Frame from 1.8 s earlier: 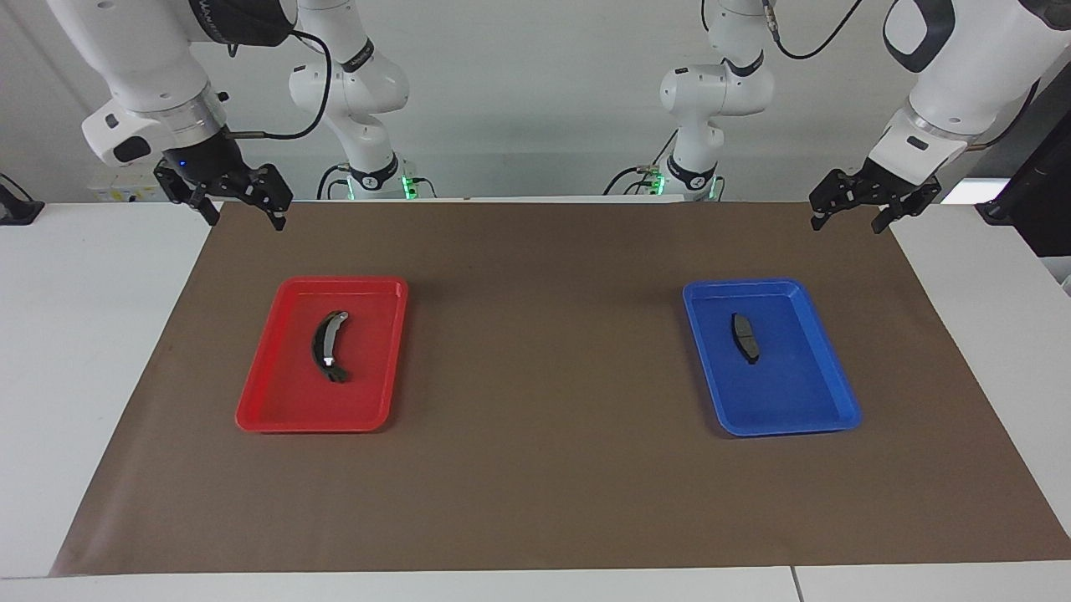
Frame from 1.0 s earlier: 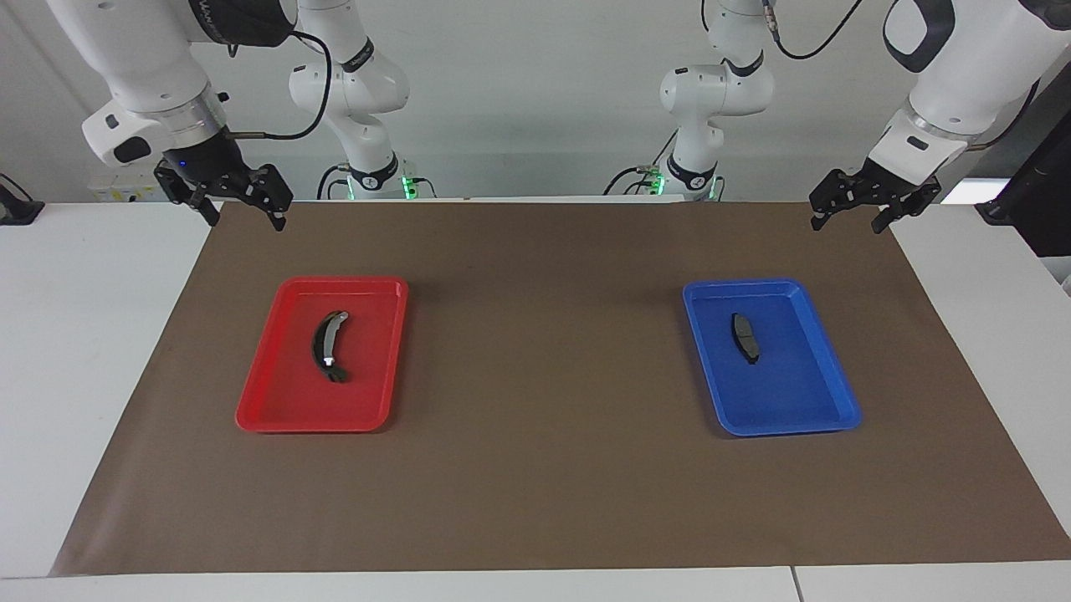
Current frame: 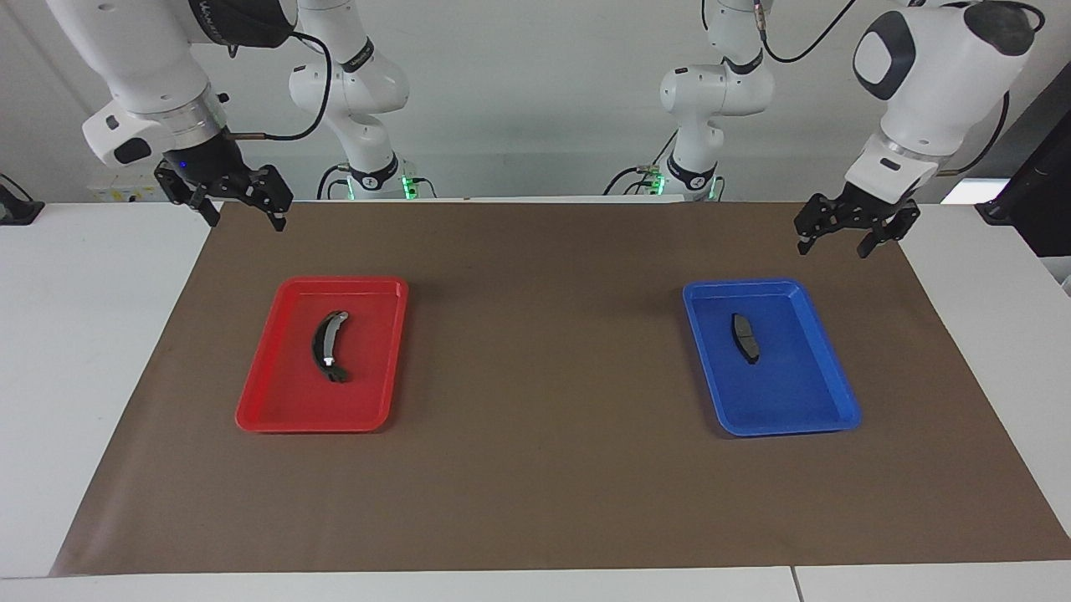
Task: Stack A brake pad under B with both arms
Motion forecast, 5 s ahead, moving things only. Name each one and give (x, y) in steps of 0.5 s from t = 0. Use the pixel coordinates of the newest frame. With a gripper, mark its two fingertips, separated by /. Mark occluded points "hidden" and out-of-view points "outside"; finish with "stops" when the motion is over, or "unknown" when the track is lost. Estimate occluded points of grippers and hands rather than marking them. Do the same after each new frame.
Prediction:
small dark flat brake pad: (745, 338) (745, 338) (745, 338) (740, 334) (664, 340) (582, 350) (566, 355) stops
curved black and silver brake pad: (330, 344) (330, 344) (330, 344) (330, 344) (330, 344) (330, 344) (330, 344) (330, 344) (329, 345) (358, 344) (452, 335)
robot's left gripper: (811, 247)/(867, 249) (742, 302)/(789, 305) (721, 333)/(763, 336) (732, 331)/(750, 332) (649, 330)/(668, 331) (562, 353)/(580, 353) (548, 348)/(591, 348) (700, 305)/(749, 303) (821, 255)/(874, 253) (837, 229)/(892, 229) (836, 231)/(890, 231)
robot's right gripper: (216, 221)/(278, 225) (216, 221)/(278, 225) (216, 221)/(278, 226) (216, 221)/(278, 226) (231, 251)/(289, 255) (285, 314)/(334, 313) (290, 342)/(336, 339) (298, 347)/(342, 343) (310, 351)/(331, 349) (335, 345)/(356, 345) (442, 326)/(463, 328)

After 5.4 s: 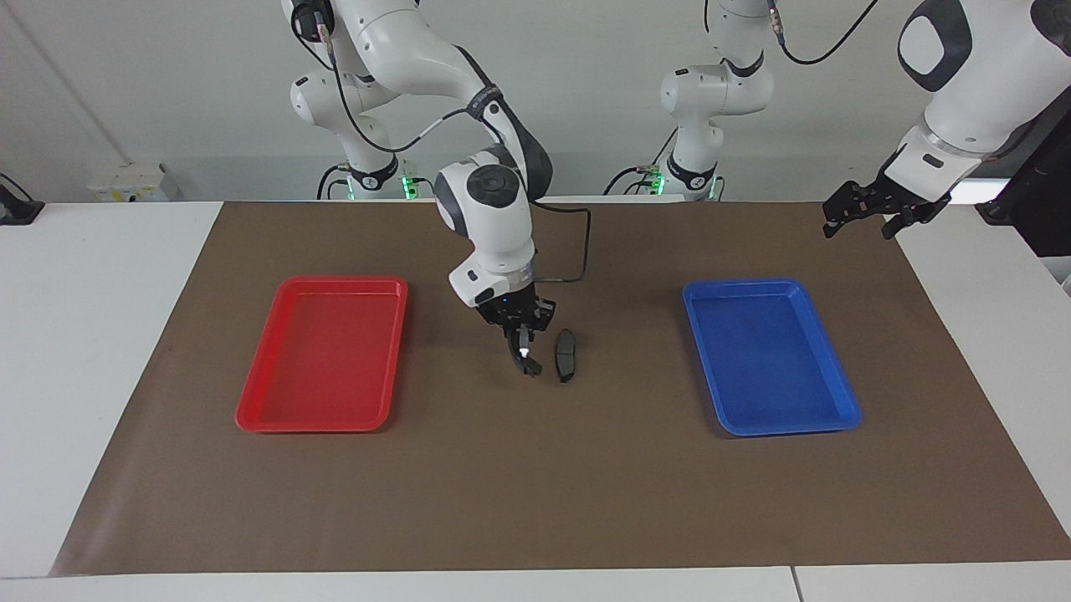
curved black and silver brake pad: (522, 341) (549, 350) (559, 350) stops
robot's right gripper: (510, 336)/(531, 339) (532, 347)/(553, 350) (542, 348)/(562, 350) (543, 350)/(564, 352) (543, 354)/(563, 355) (533, 350)/(575, 354) (446, 344)/(496, 354) (298, 303)/(352, 314) (210, 261)/(266, 271) (213, 213)/(273, 221) (213, 217)/(274, 223)

